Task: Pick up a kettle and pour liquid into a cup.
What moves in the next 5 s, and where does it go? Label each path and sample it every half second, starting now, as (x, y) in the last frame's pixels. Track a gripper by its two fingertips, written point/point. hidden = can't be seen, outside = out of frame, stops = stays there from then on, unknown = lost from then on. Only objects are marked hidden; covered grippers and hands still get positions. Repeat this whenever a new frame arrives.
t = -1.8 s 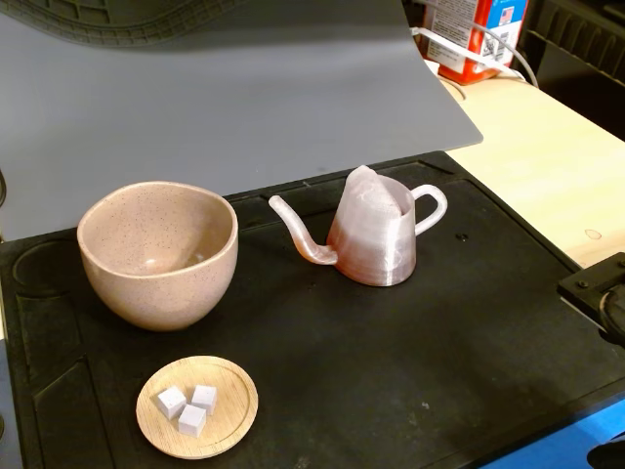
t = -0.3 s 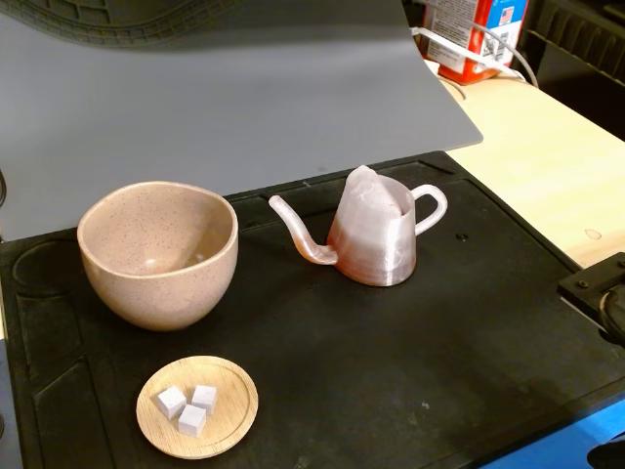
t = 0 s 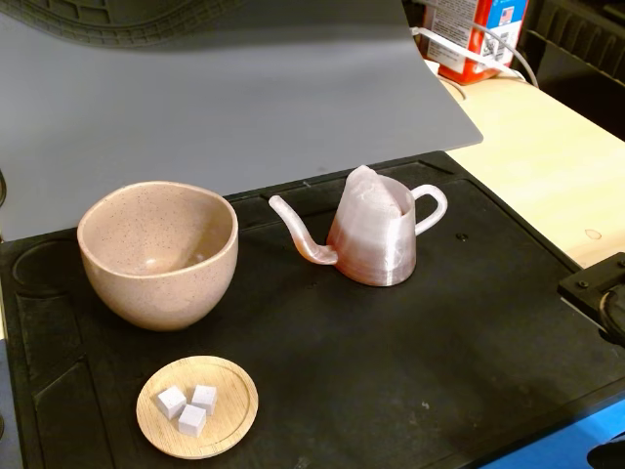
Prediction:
translucent pink kettle: (368, 229) (368, 229) (368, 229) (368, 229) (368, 229) (368, 229) (368, 229) (368, 229) (368, 229) (356, 213) (337, 186)
gripper: (615, 467)/(616, 467) (583, 404)/(584, 404) (490, 199)/(491, 199) (441, 172)/(441, 171) (428, 196)/(450, 184) (427, 199)/(449, 187) (417, 186)/(438, 175) (416, 183)/(437, 171) (419, 181)/(440, 169) (425, 180)/(428, 179) (414, 111)/(417, 110)

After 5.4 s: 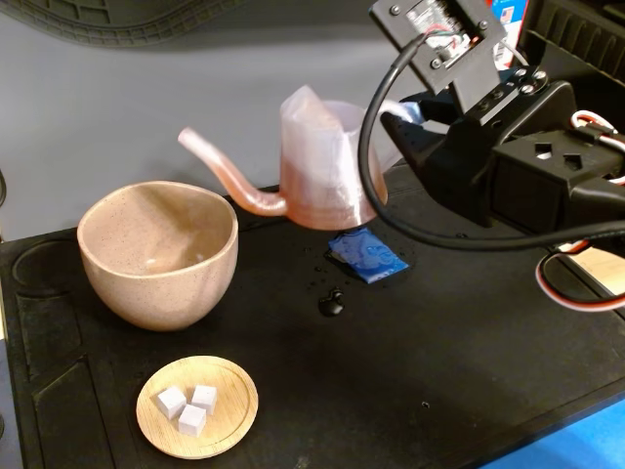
translucent pink kettle: (321, 164) (322, 157) (331, 157) (332, 155) (315, 140) (354, 165) (364, 222) (368, 220) (366, 222) stops
gripper: (387, 102)/(390, 101) (378, 85)/(381, 83) (365, 65)/(367, 62) (366, 66)/(367, 63) (373, 79)/(376, 78) (432, 113)/(434, 112) (417, 178)/(419, 177) (424, 177)/(427, 176) (424, 176)/(426, 175) (409, 194)/(440, 175) (452, 181)/(487, 162)

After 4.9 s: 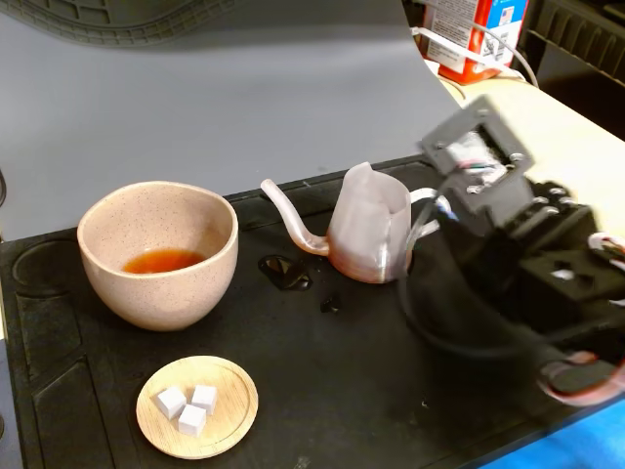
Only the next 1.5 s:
gripper: (430, 197)/(463, 178) outside (558, 337)/(558, 336) (608, 467)/(609, 467)

